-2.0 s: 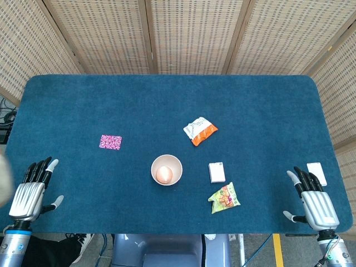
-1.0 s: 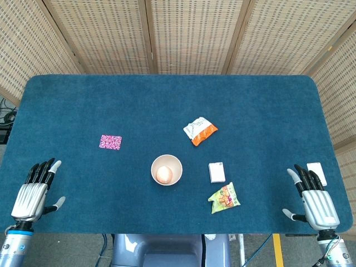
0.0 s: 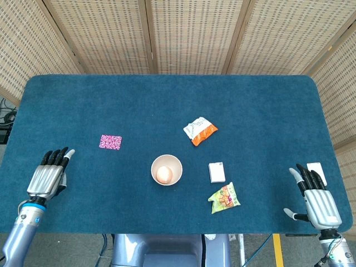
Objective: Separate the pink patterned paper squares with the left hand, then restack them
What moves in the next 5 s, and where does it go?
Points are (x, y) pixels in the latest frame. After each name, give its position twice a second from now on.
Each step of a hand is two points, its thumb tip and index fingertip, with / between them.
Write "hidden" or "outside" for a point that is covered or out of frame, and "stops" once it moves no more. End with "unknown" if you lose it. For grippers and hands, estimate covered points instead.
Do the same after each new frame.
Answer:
pink patterned paper square: (111, 142) (111, 142) (111, 142) (111, 142) (112, 140) (92, 141) (78, 143) stops
left robot hand: (65, 174)/(74, 150) (86, 169)/(95, 147) (101, 165)/(108, 145) (107, 162)/(113, 143) (110, 160)/(115, 142) (91, 162)/(95, 143) (81, 163)/(85, 142) (93, 158)/(97, 137) (105, 163)/(109, 143) (106, 161)/(110, 142) (106, 165)/(112, 144)
right robot hand: (284, 209)/(290, 169) (286, 209)/(292, 169) (287, 209)/(293, 169) (288, 208)/(295, 168) (288, 209)/(294, 168) (289, 208)/(296, 168) stops

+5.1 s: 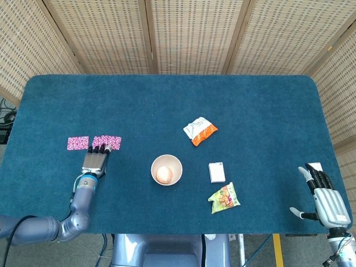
pink patterned paper square: (103, 144) (97, 151) (94, 156) stops
left robot hand: (106, 166)/(112, 145) (98, 175)/(105, 155) (94, 181)/(102, 160) (91, 174)/(97, 152) (96, 165)/(96, 134) (98, 156)/(99, 131) (103, 152)/(103, 129) (107, 151)/(108, 130) (109, 150)/(110, 130) (110, 150)/(110, 132) (110, 150)/(110, 133)

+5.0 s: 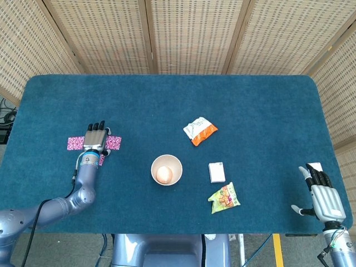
pink patterned paper square: (110, 142) (110, 142) (110, 142) (110, 142) (105, 140) (91, 137) (78, 141) stops
left robot hand: (110, 150)/(110, 133) (110, 150)/(110, 134) (109, 150)/(110, 135) (108, 149)/(109, 134) (103, 147)/(104, 132) (90, 145)/(90, 130) (76, 149)/(76, 133) (76, 150)/(75, 136) stops

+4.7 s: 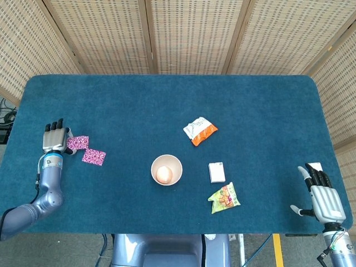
left robot hand: (76, 150)/(72, 136) (75, 150)/(72, 134) (83, 155)/(81, 136) (90, 162)/(91, 142) (88, 163)/(91, 144) (88, 164)/(92, 145) (91, 165)/(96, 147) (92, 165)/(96, 148) (92, 165)/(96, 150) stops

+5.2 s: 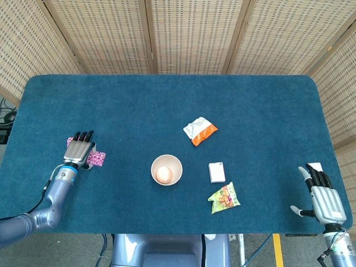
pink patterned paper square: (94, 158) (94, 158) (94, 158) (94, 158) (94, 158) (94, 158) (94, 158) (94, 158) (93, 155) (86, 149) (71, 143)
left robot hand: (92, 165)/(95, 151) (92, 164)/(95, 149) (92, 163)/(95, 146) (91, 165)/(94, 148) (92, 165)/(95, 149) (92, 165)/(94, 150) (92, 166)/(94, 150) (92, 166)/(94, 150) (91, 163)/(93, 147) (84, 157)/(84, 141) (71, 151)/(69, 135)

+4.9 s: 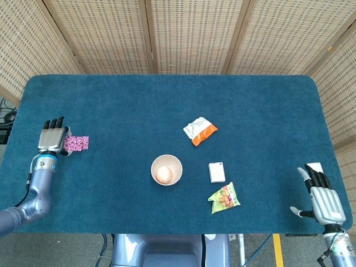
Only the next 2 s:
left robot hand: (71, 152)/(70, 135) (68, 150)/(65, 133) (71, 149)/(67, 133) (78, 152)/(75, 131) (82, 154)/(80, 130)

